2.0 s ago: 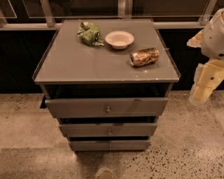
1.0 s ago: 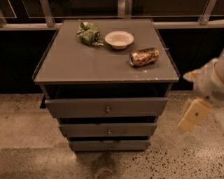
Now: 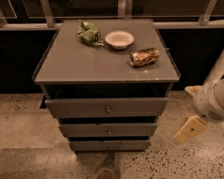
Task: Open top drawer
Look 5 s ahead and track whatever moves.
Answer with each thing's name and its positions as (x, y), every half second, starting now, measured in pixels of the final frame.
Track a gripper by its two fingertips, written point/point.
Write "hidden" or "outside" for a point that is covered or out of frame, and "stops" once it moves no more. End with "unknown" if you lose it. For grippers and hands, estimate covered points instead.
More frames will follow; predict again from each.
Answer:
robot gripper: (185, 89)/(175, 142) (173, 113)/(160, 154) (167, 121)/(161, 142) (163, 128)/(162, 134) (163, 129)/(162, 132) (159, 127)/(158, 130) (156, 115)/(156, 117) (156, 113)/(155, 115) (153, 107)/(152, 109) (148, 99)/(148, 101) (147, 96)/(146, 99)

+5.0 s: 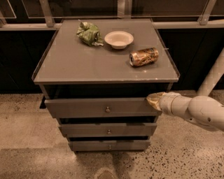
robot gripper: (147, 96)/(146, 99) (144, 89)/(143, 90) (145, 90)/(144, 92) (145, 91)/(144, 93) (145, 92)/(145, 94) (145, 93)/(145, 95) stops

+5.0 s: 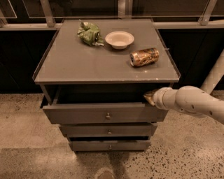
gray top drawer: (107, 105) (107, 105) (107, 106) (107, 106) (107, 106) (107, 106) (107, 106) (107, 108) (107, 109) (107, 111) (107, 112)
robot gripper: (144, 94)/(144, 96) (146, 94)/(146, 96) (149, 96)/(149, 99) (152, 97)/(151, 99) (152, 93)/(152, 95) (151, 95)/(151, 97) (151, 96)/(151, 98) (150, 98)/(150, 100) (150, 100)/(150, 102) (148, 104)/(148, 106) (147, 108)/(147, 110)

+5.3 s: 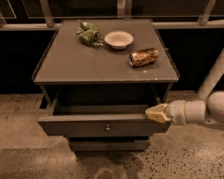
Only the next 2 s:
robot gripper: (146, 110)/(146, 113) (135, 133)/(135, 136) (132, 141)/(132, 144) stops

